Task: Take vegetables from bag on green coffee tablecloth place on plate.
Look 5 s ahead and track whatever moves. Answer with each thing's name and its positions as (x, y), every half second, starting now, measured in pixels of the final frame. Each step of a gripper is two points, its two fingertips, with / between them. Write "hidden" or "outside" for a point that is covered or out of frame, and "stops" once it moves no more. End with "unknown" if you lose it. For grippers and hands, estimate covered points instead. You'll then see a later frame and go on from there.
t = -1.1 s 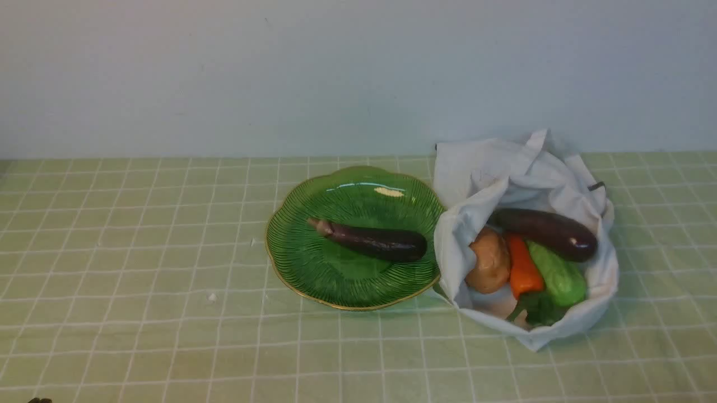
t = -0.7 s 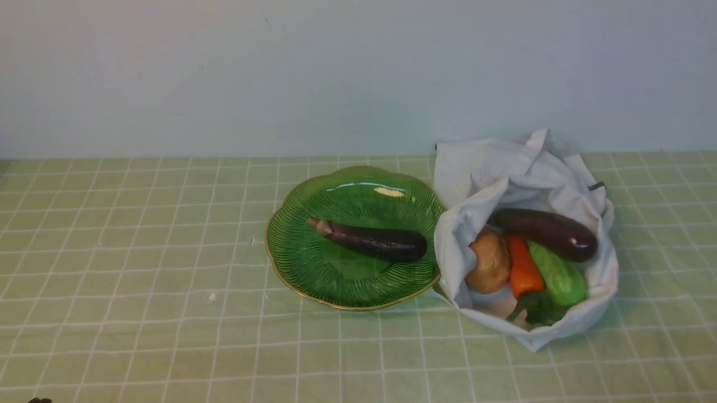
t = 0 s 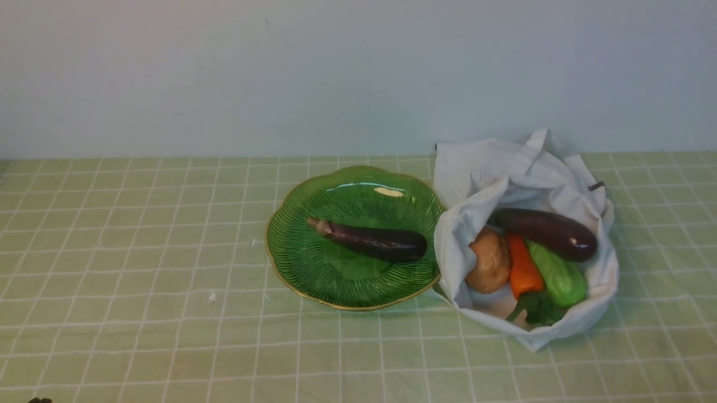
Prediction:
large purple eggplant: (540, 231) (540, 231) (540, 231) (540, 231) (541, 229) (539, 228) (542, 225) (541, 227) (547, 230) (571, 201) (509, 168)
robot's right gripper: outside outside outside (661, 262)/(661, 262) (554, 241)/(576, 236) (539, 245)/(583, 231) (550, 230)/(596, 215) (543, 242)/(587, 226) (569, 244)/(600, 233) (606, 228)/(640, 220) (585, 170)/(618, 165)

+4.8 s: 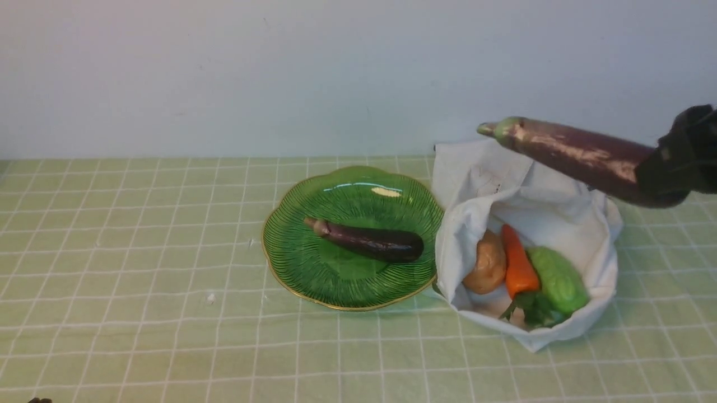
large purple eggplant: (589, 159) (350, 186) (353, 235) (358, 247) stops
slender dark eggplant: (372, 241) (372, 241) (372, 241) (378, 231) (382, 224) stops
robot's right gripper: (650, 179)/(688, 172) (399, 201)/(424, 193) (380, 232)/(408, 222) (408, 147)/(448, 123) outside outside outside outside outside outside outside

